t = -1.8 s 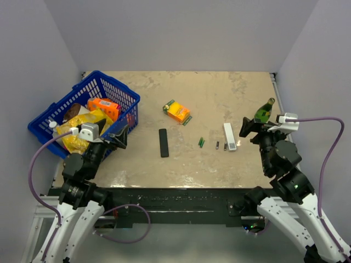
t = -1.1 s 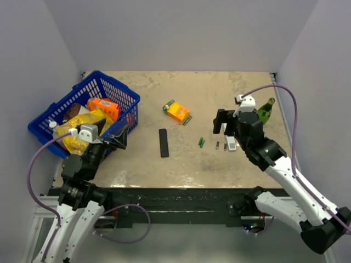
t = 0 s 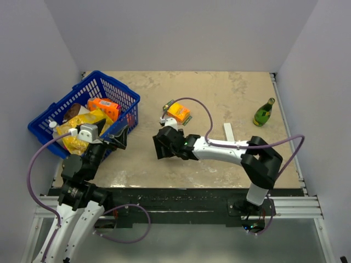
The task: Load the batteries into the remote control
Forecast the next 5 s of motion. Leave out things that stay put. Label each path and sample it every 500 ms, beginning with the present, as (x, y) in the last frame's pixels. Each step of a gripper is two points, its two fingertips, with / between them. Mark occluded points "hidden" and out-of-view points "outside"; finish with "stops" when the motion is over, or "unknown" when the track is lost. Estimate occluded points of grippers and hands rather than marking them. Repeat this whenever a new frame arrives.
black remote control: hidden hidden hidden hidden (172, 134) (172, 129) (173, 128) (173, 127) (169, 122) (155, 119) (151, 121)
black battery cover: hidden hidden hidden hidden hidden hidden hidden hidden (169, 133) (161, 132) (157, 133)
robot's left gripper: (106, 118)/(127, 124) (105, 119)/(127, 124) (107, 119)/(128, 125) (118, 120)/(136, 124) (145, 122)/(157, 122) (163, 122)/(173, 122) (170, 125)/(179, 123) (175, 125)/(178, 125) (177, 118)/(179, 118) (155, 113)/(156, 113) (155, 113)/(156, 113)
robot's right gripper: (159, 152)/(176, 147) (159, 155)/(173, 150) (161, 153)/(170, 151) (171, 156)/(178, 154) (173, 147)/(180, 145) (172, 144)/(179, 141) (172, 144)/(178, 141) (173, 145)/(179, 141) (168, 142)/(184, 135) (162, 135)/(176, 131) (158, 131)/(169, 130)

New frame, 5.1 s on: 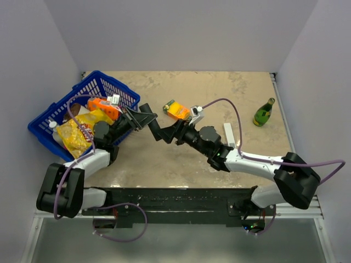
black remote control: (151, 122) (149, 119) (148, 119) (148, 119) (148, 119) (148, 119) (147, 120) (145, 124) (143, 124) (140, 117) (142, 115)
black battery cover: (157, 134) (155, 131) hidden hidden hidden hidden hidden hidden hidden hidden (146, 125)
robot's left gripper: (156, 114)/(157, 114) (154, 111)/(155, 111) (150, 111)/(152, 111) (150, 112)/(152, 112) (152, 113)/(154, 113) (152, 112)/(154, 112) (152, 112)/(153, 112) (147, 117)/(149, 116) (144, 118)/(146, 118) (133, 104)/(135, 104) (144, 107)/(146, 107)
robot's right gripper: (156, 131)/(166, 130) (153, 129)/(165, 125) (147, 132)/(161, 124) (146, 131)/(158, 124) (147, 131)/(156, 125) (147, 129)/(155, 124) (148, 129)/(154, 125) (145, 135)/(151, 131) (143, 138)/(150, 133) (157, 156)/(161, 153) (146, 138)/(160, 128)

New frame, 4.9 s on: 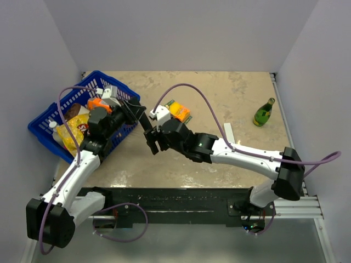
black remote control: (141, 115) (144, 116) (147, 117) (147, 117) (148, 120) (147, 124) (136, 115) (131, 113) (129, 115) (130, 117) (132, 119)
black battery cover: (146, 125) hidden hidden hidden hidden hidden hidden hidden (184, 152) stops
robot's left gripper: (143, 107)/(145, 107) (148, 109)/(150, 109) (150, 110)/(152, 110) (150, 109)/(152, 110) (149, 112)/(151, 112) (147, 116)/(149, 117) (133, 104)/(135, 103) (135, 103)/(137, 104) (131, 106)/(133, 107) (132, 108)/(135, 109) (135, 110)/(138, 111)
robot's right gripper: (148, 142)/(162, 131) (148, 130)/(160, 122) (148, 130)/(158, 124) (149, 130)/(156, 125) (148, 134)/(155, 130) (148, 140)/(154, 135) (167, 163)/(172, 157) (179, 154)/(185, 150) (180, 153)/(187, 150) (178, 154)/(190, 148) (179, 137)/(197, 131)

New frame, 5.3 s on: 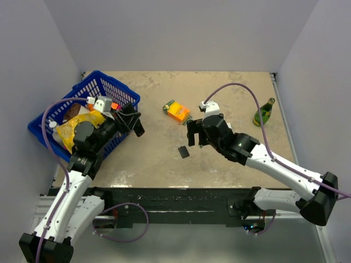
black remote control: (134, 120) (135, 122) (136, 123) (138, 124) (139, 124) (139, 124) (139, 124) (140, 124) (142, 125) (147, 127) (151, 125)
small dark battery: hidden hidden (225, 146) (225, 146) (225, 146) (225, 146) (225, 146) (224, 143) (223, 139) hidden hidden
robot's left gripper: (137, 111)/(139, 112) (139, 113)/(141, 114) (139, 114)/(141, 115) (143, 116)/(145, 118) (143, 116)/(145, 118) (143, 116)/(145, 118) (143, 116)/(145, 118) (144, 116)/(145, 118) (147, 117)/(149, 118) (151, 122)/(152, 122) (155, 117)/(156, 117)
robot's right gripper: (188, 135)/(208, 129) (198, 136)/(215, 130) (211, 137)/(222, 135) (218, 139)/(225, 139) (223, 141)/(226, 141) (224, 143)/(227, 143) (224, 144)/(227, 144) (224, 143)/(225, 143) (209, 129)/(209, 129) (175, 125)/(175, 125) (163, 126)/(163, 126)

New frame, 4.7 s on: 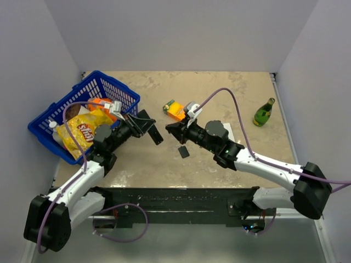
black remote control: (150, 127) (152, 122) (153, 121) (153, 121) (153, 122) (153, 122) (154, 122) stops
robot's left gripper: (153, 120)/(154, 120) (155, 114)/(157, 115) (156, 113)/(158, 113) (156, 114)/(157, 114) (155, 113)/(156, 113) (156, 114)/(157, 113) (156, 113)/(157, 113) stops
robot's right gripper: (167, 126)/(167, 126) (160, 127)/(160, 127) (158, 126)/(158, 126) (158, 127)/(158, 127) (158, 128)/(159, 127) (159, 127)/(159, 127) (158, 128)/(160, 126) (158, 128)/(160, 126) (156, 131)/(162, 125) (157, 127)/(169, 116) (161, 123)/(177, 118)

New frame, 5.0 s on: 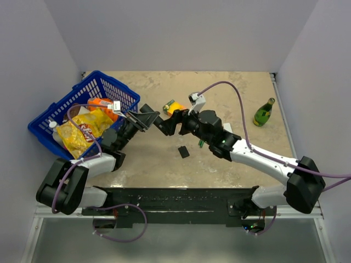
robot's right gripper: (161, 123)/(176, 118) (159, 124)/(173, 121) (159, 124)/(172, 122) (159, 127)/(172, 125) (159, 125)/(173, 123) (166, 120)/(180, 118) stops

